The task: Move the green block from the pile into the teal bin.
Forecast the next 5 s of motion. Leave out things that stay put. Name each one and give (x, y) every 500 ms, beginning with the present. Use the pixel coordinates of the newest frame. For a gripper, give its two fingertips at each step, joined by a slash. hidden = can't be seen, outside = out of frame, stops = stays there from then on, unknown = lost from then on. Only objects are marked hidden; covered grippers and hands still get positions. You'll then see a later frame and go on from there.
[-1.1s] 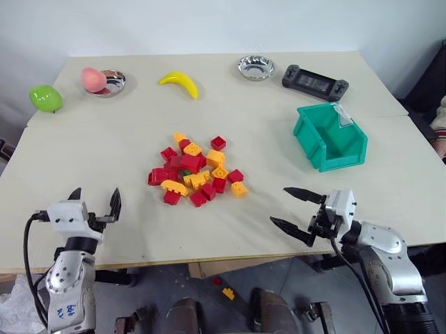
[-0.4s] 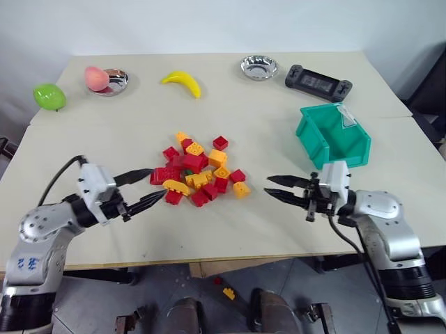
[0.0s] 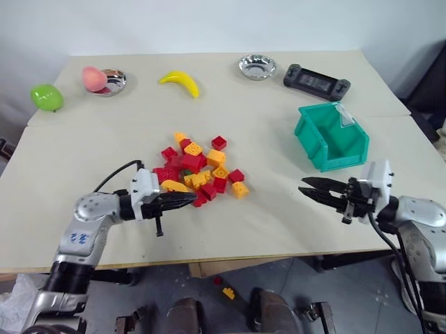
green block: (188, 170) (194, 166) (196, 166) (192, 166) (195, 166) (192, 166) (191, 162) (193, 162) (208, 164) (270, 172) (313, 185)
long yellow block: (198, 180) (200, 179) (202, 179) (199, 179) (202, 179) (199, 179) (201, 177) (202, 180) (203, 183) (206, 184) (202, 184)
small yellow block: (180, 138) (203, 125) (223, 117) (218, 117) (222, 117) (219, 117) (221, 118) (221, 117) (223, 117) (228, 117) (221, 117)
small red block: (185, 145) (199, 134) (214, 128) (209, 128) (213, 128) (210, 128) (212, 129) (212, 128) (214, 128) (218, 128) (213, 128)
large red block: (162, 176) (163, 157) (161, 156) (157, 156) (161, 155) hidden hidden hidden hidden (167, 153) (160, 155)
left gripper: (197, 196)/(197, 198) (187, 134)/(187, 136) (204, 173)/(204, 175) (152, 173)/(156, 181) (147, 161)/(165, 183) (187, 148)/(201, 170) (185, 145)/(201, 164) (190, 151)/(201, 167) (207, 158)/(215, 171) (273, 162)/(277, 181) (296, 167)/(298, 195)
right gripper: (301, 180)/(298, 188) (311, 176)/(297, 207) (304, 173)/(289, 204) (292, 173)/(279, 205) (293, 172)/(280, 202) (293, 170)/(279, 201) (291, 171)/(276, 202) (291, 169)/(276, 200) (298, 171)/(282, 201) (337, 194)/(315, 220) (355, 202)/(328, 226)

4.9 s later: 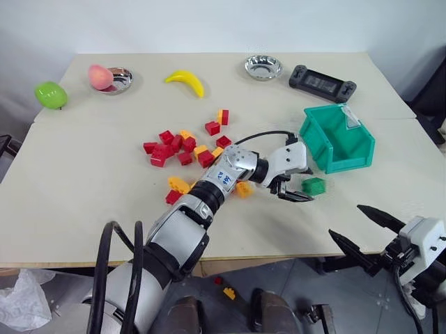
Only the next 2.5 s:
green block: (314, 186) (311, 178) (305, 176) (301, 178) (329, 141) (354, 110)
long yellow block: (202, 184) (203, 184) (199, 184) (195, 186) stops
small yellow block: (221, 117) (224, 117) (217, 117) (213, 116) stops
small red block: (213, 128) (215, 128) (208, 128) (204, 128) stops
left gripper: (313, 173)/(314, 199) (229, 146)/(232, 179) (206, 173)/(210, 207) (205, 174)/(212, 209) (201, 160)/(215, 191) (201, 154)/(220, 182)
right gripper: (357, 205)/(328, 230) (349, 186)/(325, 212) (309, 164)/(307, 194) (299, 168)/(298, 190) (328, 133)/(321, 148) (352, 105)/(342, 117)

